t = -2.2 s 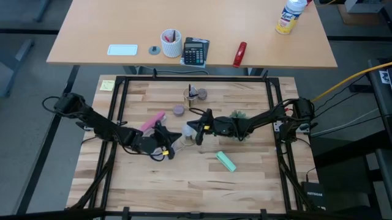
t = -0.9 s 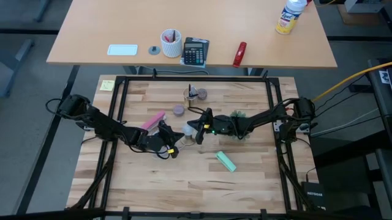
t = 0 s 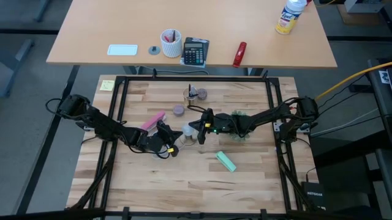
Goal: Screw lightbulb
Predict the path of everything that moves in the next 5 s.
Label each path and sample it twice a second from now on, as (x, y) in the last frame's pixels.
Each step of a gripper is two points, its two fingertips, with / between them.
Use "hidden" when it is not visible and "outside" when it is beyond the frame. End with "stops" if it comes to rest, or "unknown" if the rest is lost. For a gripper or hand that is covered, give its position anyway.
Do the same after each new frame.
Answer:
robot's left gripper: (183, 131)/(183, 131) (182, 127)/(182, 127) (182, 126)/(182, 126) (182, 134)/(182, 134) (184, 139)/(184, 139) (186, 139)/(186, 139) (186, 139)/(186, 139) (186, 141)/(186, 141) (184, 141)/(184, 141) (184, 139)/(184, 139) (184, 135)/(184, 135)
robot's right gripper: (189, 129)/(189, 129) (191, 129)/(191, 128) (191, 126)/(191, 126) (192, 122)/(192, 122) (191, 121)/(192, 121) (191, 121)/(191, 121) (191, 121)/(191, 121) (192, 122)/(192, 122) (191, 119)/(191, 118) (189, 122)/(189, 122) (189, 123)/(189, 123)

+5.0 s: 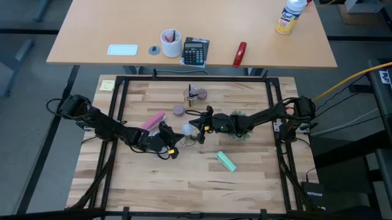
robot's left gripper: (184, 135)/(184, 135) (184, 135)/(184, 135) (182, 133)/(182, 133) (182, 133)/(182, 133) (179, 135)/(179, 135) (185, 143)/(185, 143) (185, 142)/(185, 142) (184, 139)/(184, 139) (183, 136)/(183, 136) (183, 134)/(183, 134) (181, 130)/(181, 130)
robot's right gripper: (189, 123)/(189, 123) (190, 129)/(190, 129) (192, 138)/(192, 137) (194, 134)/(194, 134) (195, 126)/(195, 126) (193, 125)/(193, 125) (190, 127)/(190, 127) (189, 130)/(190, 130) (190, 135)/(190, 134) (190, 136)/(191, 135) (191, 146)/(191, 146)

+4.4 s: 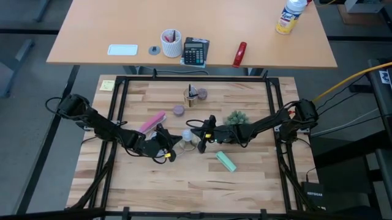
robot's left gripper: (183, 134)/(183, 134) (181, 131)/(181, 131) (178, 124)/(178, 124) (175, 138)/(175, 138) (182, 148)/(182, 148) (182, 145)/(182, 145) (182, 144)/(182, 144) (181, 141)/(181, 141) (180, 137)/(180, 137) (178, 134)/(179, 134) (178, 141)/(178, 141)
robot's right gripper: (190, 135)/(191, 135) (191, 146)/(191, 146) (190, 142)/(190, 142) (192, 129)/(192, 129) (191, 130)/(191, 130) (190, 132)/(190, 132) (189, 134)/(189, 133) (189, 138)/(189, 138) (189, 143)/(189, 143) (188, 145)/(189, 145) (191, 132)/(191, 131)

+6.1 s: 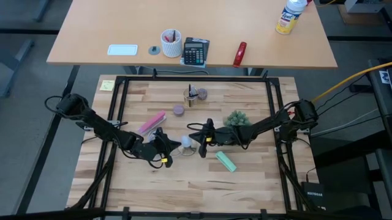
robot's left gripper: (182, 141)/(182, 142) (180, 134)/(180, 134) (180, 129)/(180, 129) (178, 152)/(178, 152) (180, 154)/(180, 154) (179, 149)/(179, 149) (178, 145)/(178, 145) (176, 138)/(176, 138) (174, 137)/(174, 137) (179, 147)/(179, 147) (179, 142)/(179, 142)

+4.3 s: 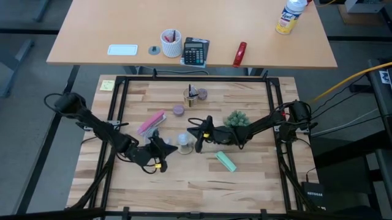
robot's left gripper: (177, 147)/(177, 147) (180, 144)/(180, 144) (178, 141)/(178, 141) (176, 137)/(176, 137) (175, 133)/(175, 133) (174, 135)/(174, 135) (174, 139)/(174, 139) (175, 137)/(175, 137) (176, 141)/(176, 141) stops
robot's right gripper: (187, 131)/(187, 131) (186, 136)/(186, 136) (186, 139)/(186, 138) (186, 143)/(186, 143) (186, 145)/(186, 144) (182, 150)/(182, 150) (180, 151)/(181, 150) (182, 151)/(182, 151) (183, 148)/(183, 148) (184, 146)/(184, 146) (185, 144)/(185, 143)

